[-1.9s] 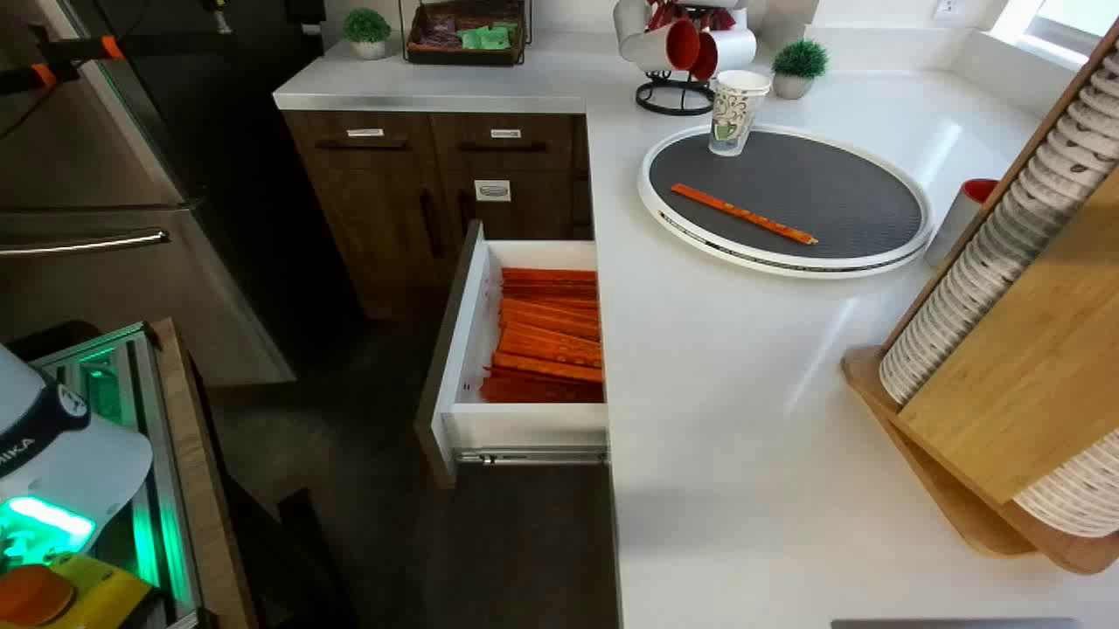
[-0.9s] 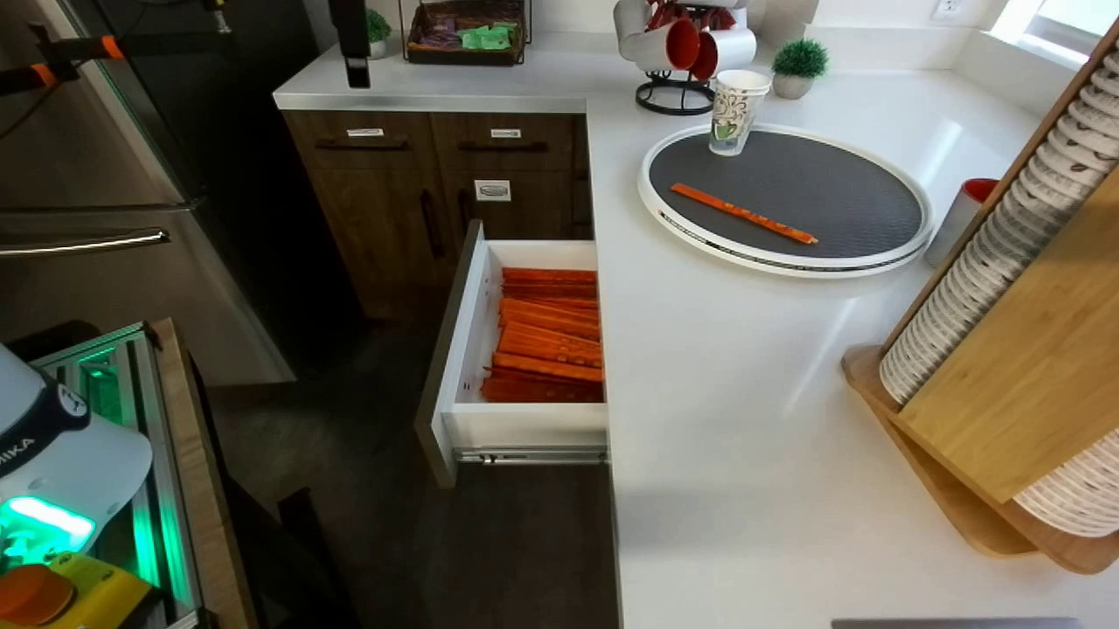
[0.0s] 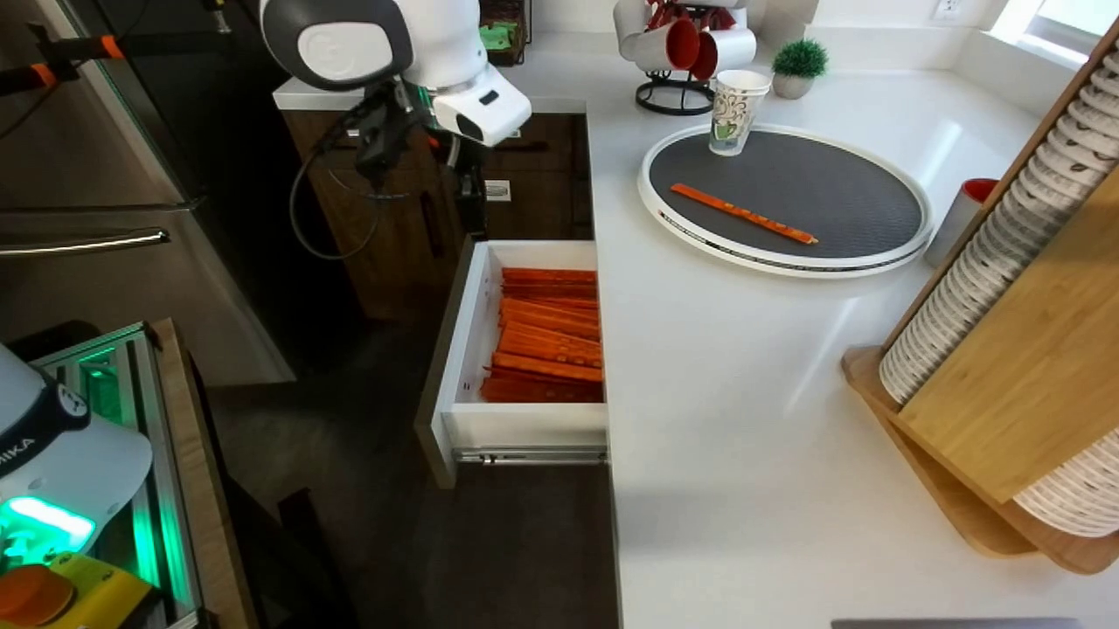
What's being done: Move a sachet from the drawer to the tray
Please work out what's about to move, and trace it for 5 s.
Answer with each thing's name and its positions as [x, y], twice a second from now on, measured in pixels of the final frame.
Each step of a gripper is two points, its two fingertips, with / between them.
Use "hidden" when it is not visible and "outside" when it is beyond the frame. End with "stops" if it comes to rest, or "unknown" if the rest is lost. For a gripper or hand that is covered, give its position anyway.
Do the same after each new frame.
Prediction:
long orange sachet: [561, 314] [561, 314] [561, 314] [561, 314] [561, 314] [561, 314] [561, 314] [564, 316] [554, 298] [538, 295] [540, 301]
gripper: [482, 240]/[479, 196] [487, 257]/[485, 213] [510, 278]/[508, 236] [523, 307]/[524, 270] [536, 314]/[537, 298] [540, 318]/[540, 305] [540, 325]/[541, 311] [543, 321]/[543, 320] [533, 294]/[533, 293] [511, 285]/[512, 284] [514, 292]/[514, 291]

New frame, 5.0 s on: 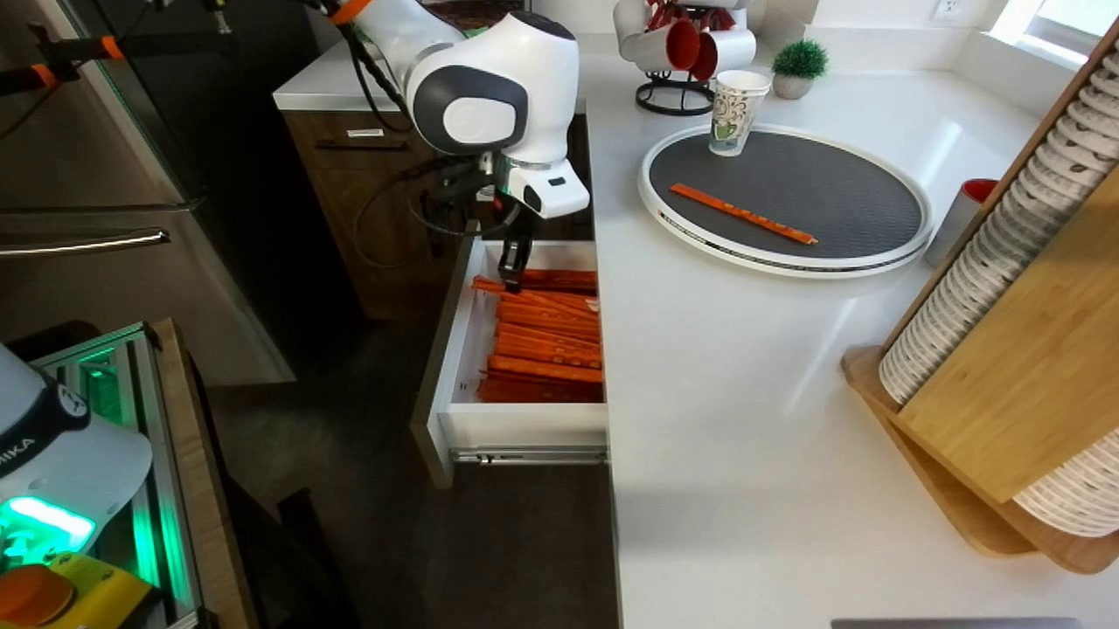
long orange sachet: [540, 301] [549, 306] [549, 306] [551, 316] stops
gripper: [514, 292]/[514, 291] [525, 300]/[525, 300] [525, 298]/[525, 298] [534, 305]/[539, 284] [549, 313]/[555, 286] [552, 316]/[554, 307] [553, 320]/[553, 319] [548, 332]/[551, 321] stops

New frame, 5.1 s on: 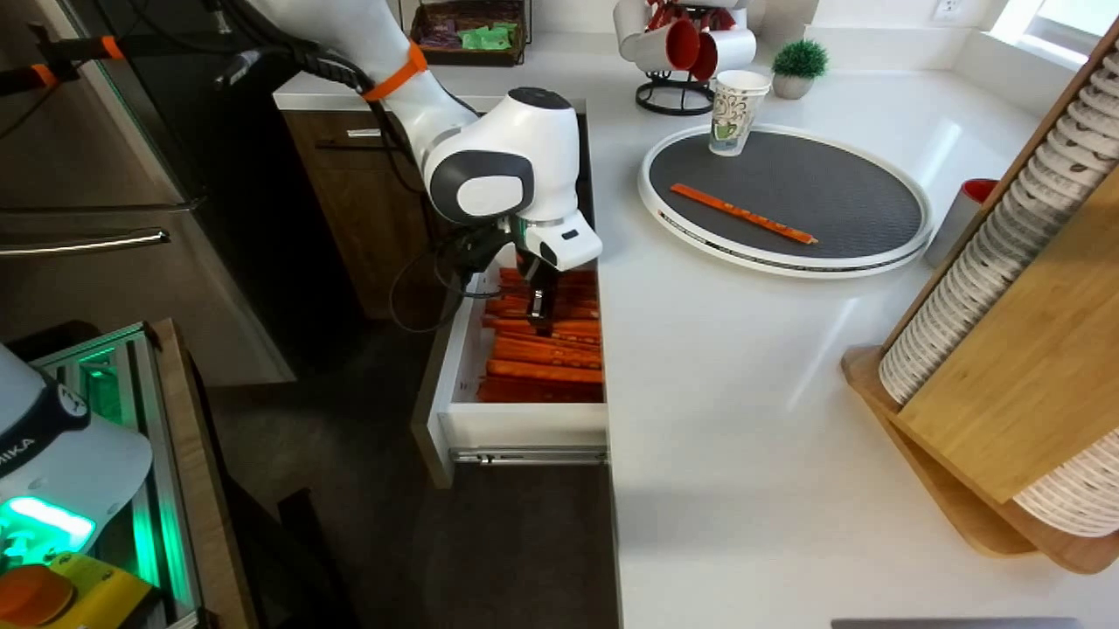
gripper: [545, 335]/[546, 329] [546, 329]/[548, 321] [550, 313]/[551, 308] [547, 322]/[550, 309] [542, 332]/[544, 320] [538, 343]/[543, 318] [541, 337]/[542, 328] [541, 338]/[543, 325] [542, 332]/[543, 327] [541, 329]/[542, 323] [543, 322]/[543, 320]

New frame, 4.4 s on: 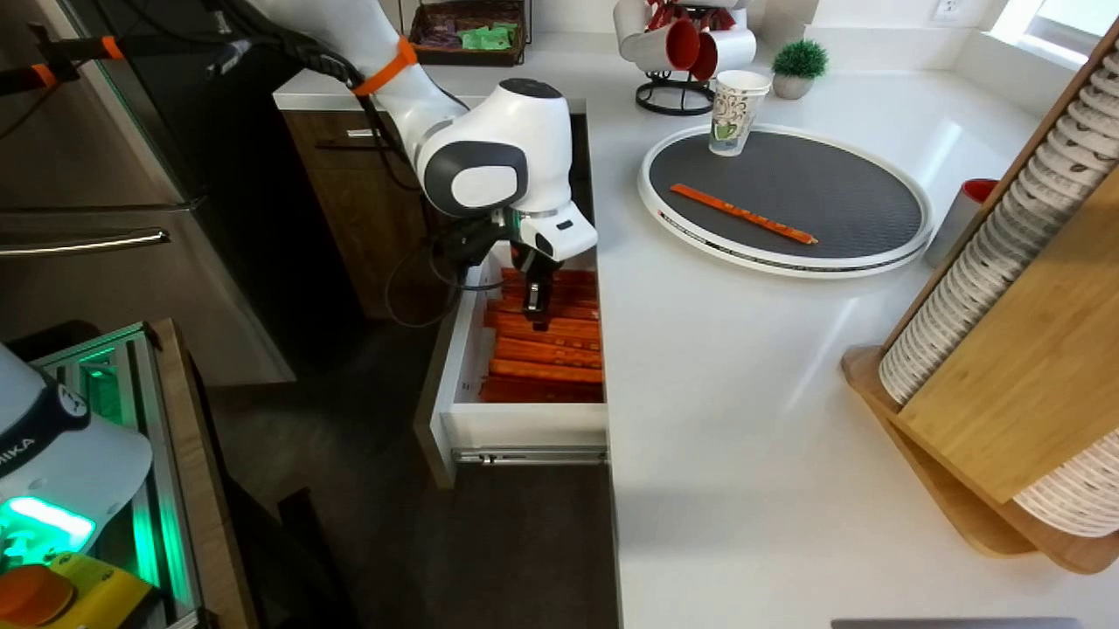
long orange sachet: [549, 321] [547, 312] [545, 303] [532, 282] [514, 253] [495, 224] [554, 186] [602, 158] [639, 136] [707, 138] [738, 176]
gripper: [541, 330]/[543, 323] [542, 325]/[543, 323] [541, 304]/[541, 301] [530, 300]/[530, 298] [498, 285]/[499, 282] [471, 233]/[472, 230] [546, 188]/[547, 186] [563, 177]/[564, 174] [615, 141]/[616, 138] [690, 136]/[692, 132] [720, 175]/[722, 172]

